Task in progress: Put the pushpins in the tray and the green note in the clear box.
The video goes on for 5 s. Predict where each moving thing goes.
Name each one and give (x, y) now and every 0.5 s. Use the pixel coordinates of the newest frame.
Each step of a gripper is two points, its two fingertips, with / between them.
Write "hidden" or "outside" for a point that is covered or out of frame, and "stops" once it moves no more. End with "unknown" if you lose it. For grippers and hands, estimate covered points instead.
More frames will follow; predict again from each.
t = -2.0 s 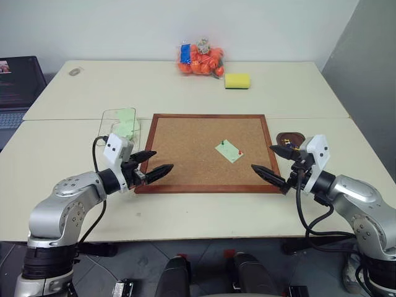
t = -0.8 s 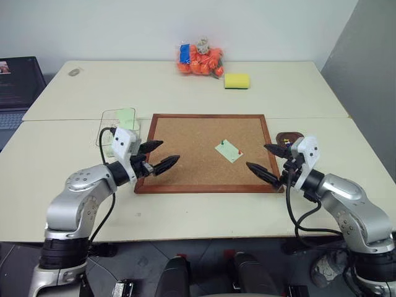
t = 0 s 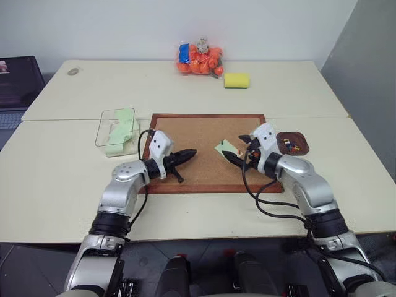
green pushpin: (223, 143) (223, 143) (222, 143) (222, 143) (222, 140) (219, 135) hidden hidden hidden hidden hidden
left gripper: (196, 150)/(197, 152) (198, 155)/(199, 157) (199, 158)/(200, 160) (199, 158)/(200, 160) (200, 158)/(200, 160) (200, 160)/(201, 161) (204, 169)/(205, 171) stops
right gripper: (222, 151)/(238, 136) (214, 150)/(230, 137) (211, 147)/(224, 137) (217, 143)/(222, 139) (220, 140)/(222, 137) (217, 135)/(219, 132) (253, 116)/(256, 114) (289, 126)/(291, 125) (287, 137)/(291, 135) (286, 139)/(297, 135) (285, 140)/(308, 134)

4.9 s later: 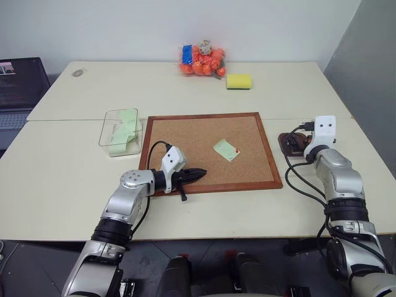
right gripper: (285, 140)/(308, 135) (286, 141)/(308, 127) (280, 143)/(300, 125) (260, 147)/(277, 132) (240, 150)/(253, 139) (229, 151)/(237, 144) (231, 148)/(237, 143) (231, 149)/(236, 144) (232, 149)/(235, 147) (235, 138)/(237, 136) (268, 136)/(270, 134)

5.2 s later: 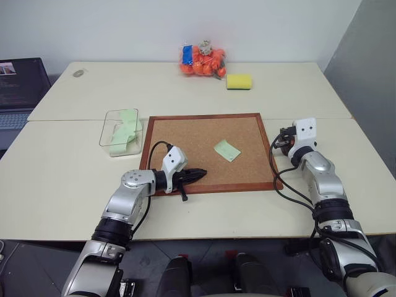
right gripper: (280, 136)/(283, 134) (290, 138)/(293, 137) (288, 139)/(301, 136) (288, 140)/(311, 136) (288, 140)/(312, 136) (274, 138)/(296, 132) (257, 135)/(278, 126) (233, 150)/(250, 137) (217, 164)/(231, 149) (220, 157)/(225, 151) (224, 148)/(226, 145)

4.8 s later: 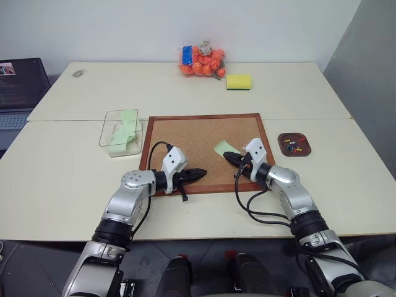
green note: (227, 150) (226, 139) (232, 140) (224, 141) (218, 140) (218, 141) (222, 148) (229, 138) (236, 152) (239, 156) (203, 127)
left gripper: (207, 170)/(207, 172) (207, 171)/(207, 173) (211, 148)/(215, 158) (216, 137)/(220, 153) (220, 137)/(222, 150) (220, 142)/(218, 145) (223, 148)/(220, 152) (231, 137)/(231, 139) (233, 150)/(235, 153) (236, 154)/(238, 156) (199, 125)/(201, 127)
right gripper: (223, 155)/(225, 152) (227, 137)/(229, 135) (232, 136)/(234, 134) (224, 137)/(226, 135) (218, 138)/(220, 135) (218, 138)/(220, 135) (223, 128)/(225, 126) (262, 119)/(264, 118) (285, 135)/(289, 133) (280, 136)/(294, 132) (252, 137)/(272, 124)

